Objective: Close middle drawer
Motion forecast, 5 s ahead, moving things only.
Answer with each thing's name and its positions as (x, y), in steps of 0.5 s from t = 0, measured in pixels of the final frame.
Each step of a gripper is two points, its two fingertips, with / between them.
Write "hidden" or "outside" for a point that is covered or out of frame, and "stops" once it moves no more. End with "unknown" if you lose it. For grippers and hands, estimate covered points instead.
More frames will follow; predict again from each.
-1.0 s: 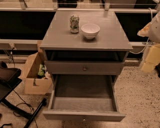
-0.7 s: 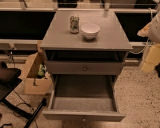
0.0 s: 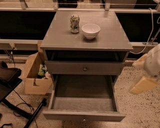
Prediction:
gray wooden drawer with knob: (84, 97) (84, 97) (84, 97) (84, 97) (84, 97) (84, 97) (84, 97) (84, 97) (84, 97) (84, 96) (84, 91)
robot gripper: (133, 65)/(130, 92) (123, 100)/(126, 109) (117, 123)/(122, 125) (114, 124)/(119, 126) (104, 127)/(110, 127) outside outside outside outside outside (81, 122)/(84, 124)

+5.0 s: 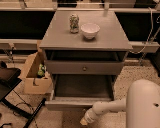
gray wooden drawer with knob: (84, 91) (84, 90) (84, 87) (84, 83) (84, 79) stops
robot gripper: (81, 122)/(84, 124) (81, 121)/(84, 123) (82, 113)/(86, 115) (85, 104)/(88, 105) (88, 94)/(90, 95) (88, 95)/(90, 96) (89, 101)/(92, 103) (94, 109)/(96, 110) (100, 113)/(103, 115) (109, 115)/(113, 118) (119, 115)/(124, 119)

